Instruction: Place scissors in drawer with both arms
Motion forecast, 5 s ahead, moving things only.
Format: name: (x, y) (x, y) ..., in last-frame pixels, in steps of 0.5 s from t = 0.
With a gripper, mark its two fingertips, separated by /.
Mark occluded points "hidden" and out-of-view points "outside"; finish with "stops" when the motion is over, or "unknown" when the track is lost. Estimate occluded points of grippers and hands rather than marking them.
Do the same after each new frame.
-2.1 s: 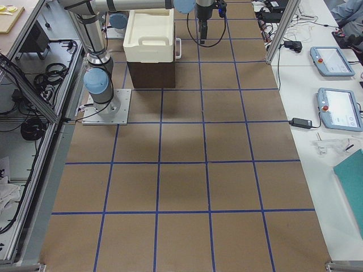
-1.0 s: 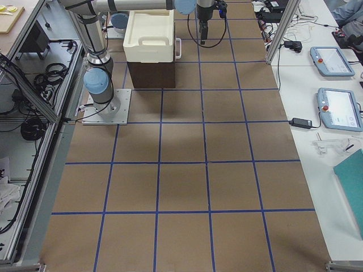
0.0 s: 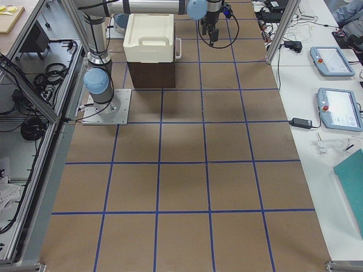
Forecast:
robot's left gripper: outside outside outside (208, 0)/(198, 2) (209, 5)/(199, 6) (209, 8)/(199, 9) (209, 10)/(199, 10) (208, 10)/(201, 10) (207, 10)/(203, 10) (210, 8)/(206, 8) (211, 5)/(207, 5)
robot's right gripper: (204, 35)/(211, 45) (202, 35)/(213, 42) (200, 39)/(213, 45) (197, 41)/(211, 46) (196, 42)/(211, 47) (192, 42)/(207, 46) (188, 42)/(202, 44) (183, 45)/(197, 47) (182, 46)/(195, 49) (180, 47)/(193, 51) (179, 48)/(193, 51)

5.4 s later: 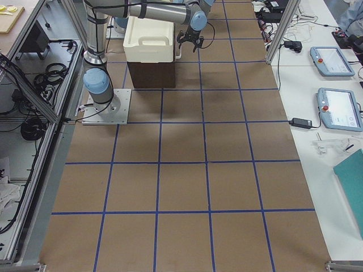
wooden drawer with white handle: (162, 50) (162, 50) (162, 50) (162, 50) (164, 50) (167, 50) (169, 50) (172, 49) (176, 49) (181, 49) (185, 49)
robot's right gripper: (179, 49)/(193, 52) (179, 50)/(193, 53) (180, 51)/(193, 54) (180, 52)/(193, 55) (181, 52)/(194, 55) (185, 52)/(198, 54) (188, 51)/(201, 52) (190, 51)/(203, 52) (193, 51)/(207, 51) (200, 50)/(213, 49) (203, 50)/(217, 49)

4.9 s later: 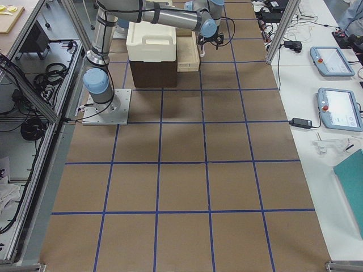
robot's left gripper: (209, 9)/(205, 9) (209, 10)/(206, 9) (210, 10)/(206, 9) (209, 10)/(206, 10) (209, 10)/(206, 10) (209, 11)/(206, 10) (210, 10)/(206, 10) (213, 9)/(209, 9) (215, 11)/(210, 11) (211, 17)/(207, 17) (204, 27)/(199, 27)
robot's right gripper: (202, 50)/(216, 49) (205, 50)/(218, 49) (205, 50)/(219, 50) (205, 51)/(219, 51) (205, 50)/(219, 50) (205, 47)/(219, 47) (205, 41)/(220, 41) (202, 32)/(218, 34) (196, 22)/(210, 28) (198, 23)/(209, 31) (198, 24)/(206, 34)

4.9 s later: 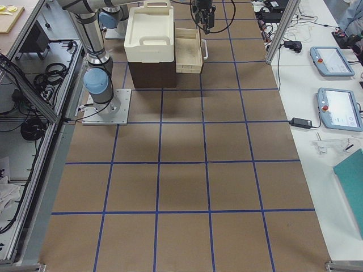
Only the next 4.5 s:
orange-handled scissors: (199, 24) (194, 30) (190, 36) (189, 40) (188, 45) stops
robot's left gripper: (206, 24)/(201, 24) (197, 33)/(193, 33) (192, 35)/(187, 35) (190, 38)/(185, 37) (191, 37)/(183, 37) (194, 33)/(185, 33) (201, 18)/(193, 22) (207, 1)/(202, 8) outside/(206, 1) outside/(206, 1)

